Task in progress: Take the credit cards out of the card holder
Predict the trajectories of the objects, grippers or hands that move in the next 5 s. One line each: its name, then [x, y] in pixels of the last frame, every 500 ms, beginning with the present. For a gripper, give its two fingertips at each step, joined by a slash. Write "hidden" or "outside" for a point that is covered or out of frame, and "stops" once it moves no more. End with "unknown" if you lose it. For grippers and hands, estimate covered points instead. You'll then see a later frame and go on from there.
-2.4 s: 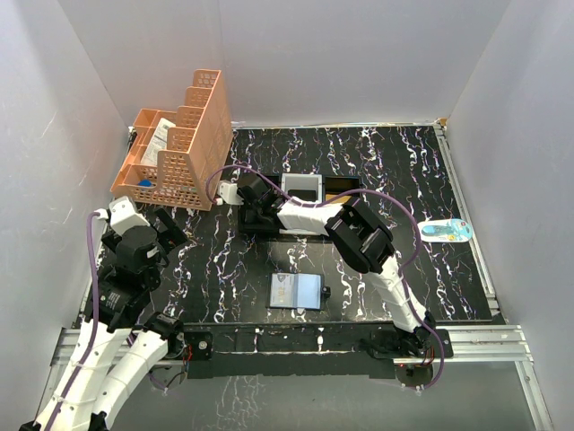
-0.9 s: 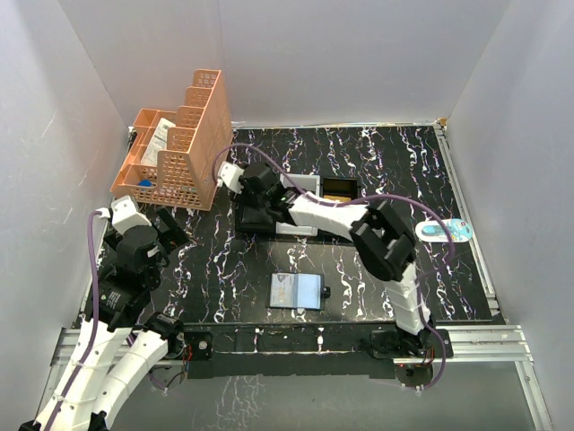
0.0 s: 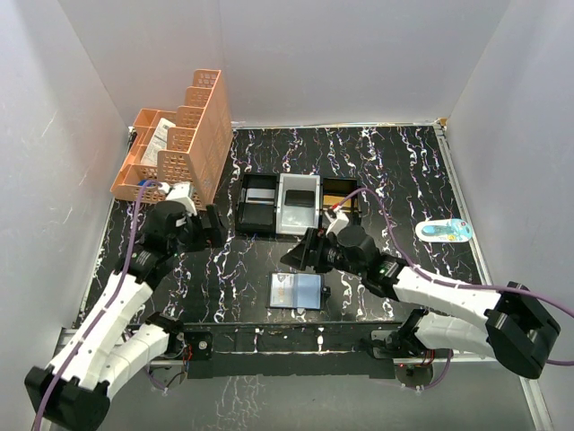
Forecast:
robot's left gripper: [197, 235]/[226, 231] [234, 261]/[254, 258] [251, 272]/[268, 269] [263, 282]/[272, 281] [273, 288]/[276, 288] stops
robot's right gripper: [283, 258]/[298, 259] [282, 278]/[292, 280] [283, 285]/[292, 286] [285, 287]/[292, 289] [287, 286]/[293, 288] [292, 286]/[297, 287] [294, 283]/[299, 285] [294, 286]/[295, 287] [294, 288]/[296, 289] [297, 289]/[297, 289] [299, 289]/[299, 289]

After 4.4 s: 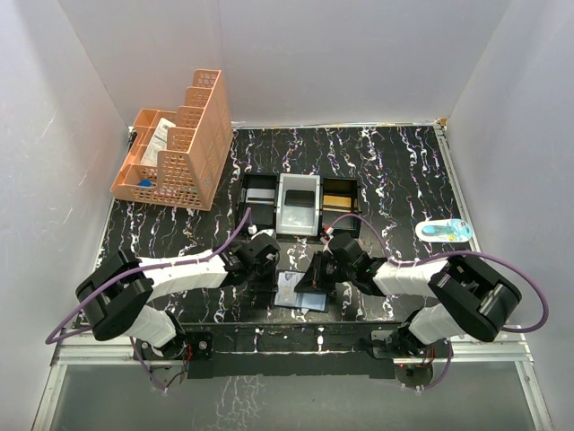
robot's right gripper: [296, 289]/[296, 289] [299, 289]/[299, 289] [298, 290]/[298, 290] [298, 289]/[298, 290] [302, 291]/[303, 291] [298, 289]/[299, 290] [296, 290]/[296, 290] [299, 289]/[299, 289] [302, 291]/[302, 291] [306, 295]/[306, 295] [308, 297]/[308, 297]

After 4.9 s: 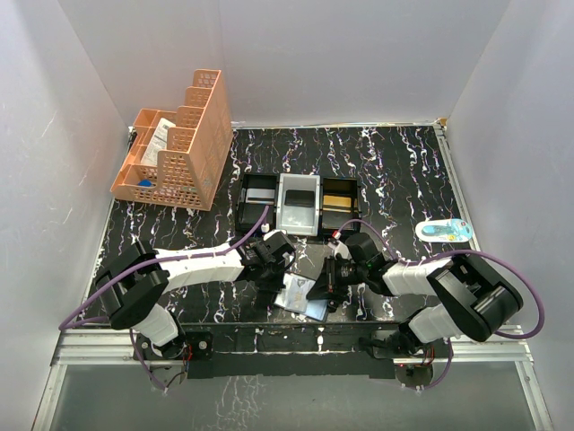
robot's left gripper: [280, 289]/[280, 289] [280, 289]/[280, 289] [280, 289]/[280, 289] [280, 289]/[280, 289] [280, 289]/[280, 289] [280, 289]/[280, 289] [285, 281]/[288, 281] [290, 292]/[291, 292] stops

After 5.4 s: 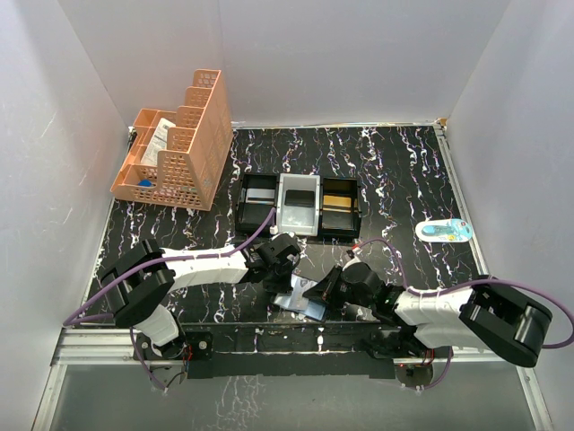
silver credit card: [300, 295] [307, 295] [306, 295] [307, 293] [311, 282] [301, 283] [292, 283] [287, 258] [281, 226] hidden hidden
robot's left gripper: [290, 292]/[290, 292] [290, 292]/[290, 292] [290, 292]/[290, 292] [290, 292]/[290, 292] [279, 287]/[285, 288] [251, 266]/[270, 267] [204, 246]/[236, 243] [176, 240]/[208, 232] [161, 240]/[192, 228] [155, 243]/[186, 229] [153, 243]/[185, 229]
robot's right gripper: [305, 294]/[305, 294] [311, 293]/[311, 293] [308, 294]/[309, 295] [307, 293]/[307, 293] [320, 275]/[320, 275] [301, 287]/[301, 287] [292, 284]/[292, 284] [289, 258]/[289, 258] [279, 223]/[279, 223] [255, 201]/[255, 201] [259, 196]/[259, 196]

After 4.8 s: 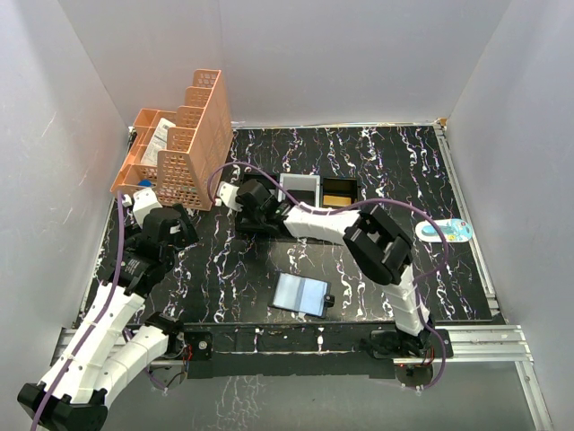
robot's left gripper: [153, 243]/[185, 229] [153, 243]/[185, 229] [153, 243]/[185, 229] [154, 243]/[186, 229] [159, 242]/[190, 229] [231, 246]/[252, 242] [269, 279]/[284, 279] [279, 293]/[284, 293] [282, 293]/[283, 293] [282, 293]/[282, 293] [271, 287]/[275, 287]
robot's right gripper: [258, 202]/[258, 202] [260, 192]/[260, 192] [261, 197]/[263, 188] [255, 196]/[262, 175] [273, 198]/[298, 181] [310, 281]/[325, 281] [312, 287]/[326, 289] [314, 289]/[323, 290] [310, 288]/[313, 288] [305, 289]/[307, 289] [309, 279]/[319, 279]

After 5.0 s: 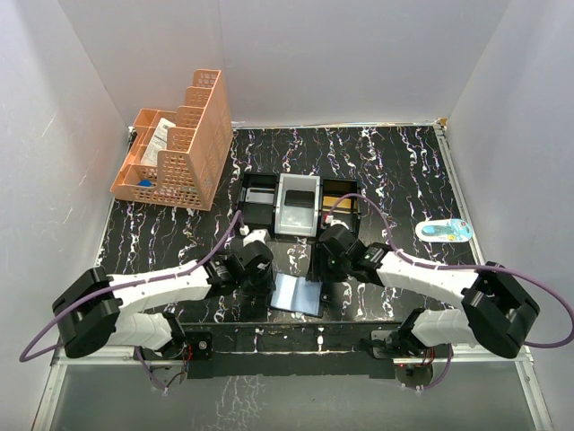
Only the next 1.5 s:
robot's left gripper: [270, 287]/[274, 287] [235, 264]/[266, 263] [187, 241]/[219, 233] [145, 227]/[178, 210]
robot's right gripper: [309, 278]/[320, 278] [308, 247]/[336, 243] [326, 208]/[358, 205] [357, 190]/[390, 189]

